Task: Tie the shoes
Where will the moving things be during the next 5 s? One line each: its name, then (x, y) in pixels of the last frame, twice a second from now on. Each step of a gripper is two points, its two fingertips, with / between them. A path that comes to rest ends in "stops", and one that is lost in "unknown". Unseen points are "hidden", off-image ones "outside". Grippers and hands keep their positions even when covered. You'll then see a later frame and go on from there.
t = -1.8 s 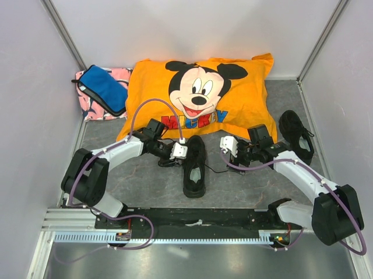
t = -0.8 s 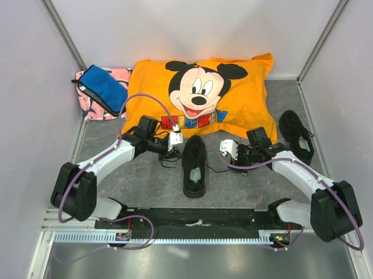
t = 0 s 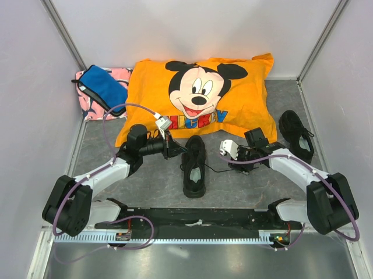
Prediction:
black shoelace: (200, 162) (200, 162) (200, 160) (197, 156) (194, 155) stops
robot's right gripper: (236, 171)/(238, 160) (239, 171)/(241, 162) (240, 166)/(240, 166) (227, 124)/(227, 124) (186, 130)/(186, 130) (181, 136)/(184, 131) (193, 143)/(195, 141) (191, 146)/(192, 144) (190, 147)/(191, 145) stops

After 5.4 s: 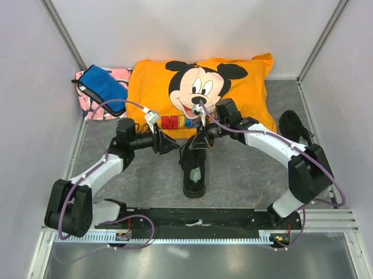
robot's left gripper: (176, 141)/(180, 146) (175, 147)/(176, 150) (184, 147)/(184, 150) (184, 152)/(186, 155) (183, 156)/(185, 159) (183, 158)/(183, 158) (183, 164)/(183, 164) (191, 162)/(193, 164) (174, 161)/(178, 168) (173, 159)/(173, 170) (169, 170)/(166, 182)

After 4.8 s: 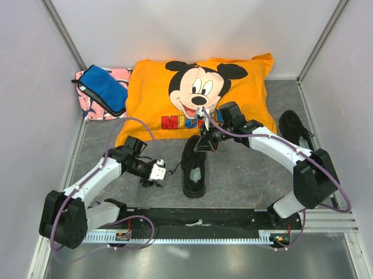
robot's left gripper: (167, 174)/(163, 186) (171, 172)/(168, 179) (178, 174)/(178, 174) (209, 187)/(209, 187) (197, 156)/(197, 167) (190, 154)/(190, 158) (192, 150)/(193, 154) (191, 148)/(192, 152) (193, 149)/(193, 149) (192, 149)/(192, 151) (192, 151)/(193, 153)

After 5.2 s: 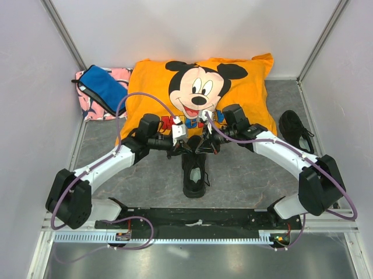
robot's left gripper: (192, 151)/(192, 151) (192, 150)/(192, 150) (192, 150)/(192, 150) (192, 149)/(192, 149) (191, 149)/(191, 150) (178, 142)/(177, 153) (186, 157)/(181, 165) (188, 159)/(184, 164) (187, 160)/(184, 162) (186, 161)/(186, 161) (187, 157)/(187, 157)
robot's right gripper: (196, 151)/(196, 151) (196, 156)/(197, 152) (193, 160)/(196, 152) (188, 155)/(191, 150) (190, 153)/(190, 153) (189, 160)/(189, 160) (186, 163)/(186, 163) (186, 165)/(186, 165) (186, 164)/(186, 164) (186, 165)/(186, 165) (188, 161)/(188, 159)

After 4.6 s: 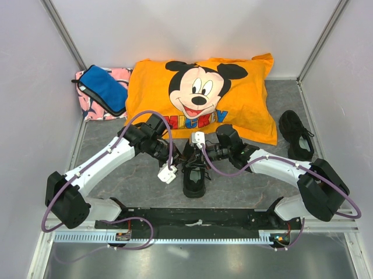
robot's left gripper: (186, 161)/(186, 161) (187, 156)/(187, 156) (189, 153)/(189, 153) (188, 154)/(188, 154) (188, 151)/(188, 151) (184, 152)/(184, 152) (181, 151)/(181, 152) (178, 146)/(180, 159) (190, 153)/(195, 164) (195, 155)/(199, 164) (194, 153)/(200, 164)
robot's right gripper: (186, 165)/(186, 165) (189, 160)/(189, 155) (199, 158)/(200, 152) (200, 171)/(201, 165) (203, 165)/(203, 165) (210, 160)/(210, 160) (207, 161)/(207, 161) (203, 158)/(203, 158) (202, 157)/(202, 157) stops

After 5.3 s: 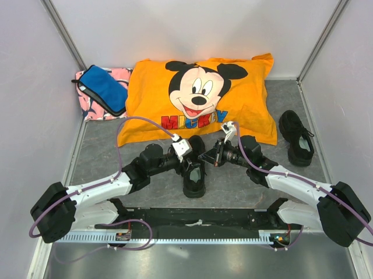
robot's left gripper: (194, 152)/(200, 164) (196, 155)/(200, 162) (196, 154)/(201, 162) (197, 157)/(199, 159) (197, 160)/(197, 160) stops
robot's right gripper: (199, 156)/(199, 156) (198, 156)/(198, 156) (197, 155)/(197, 155) (197, 155)/(197, 155) (198, 156)/(201, 156) (197, 151)/(200, 149) (197, 157)/(200, 154) stops

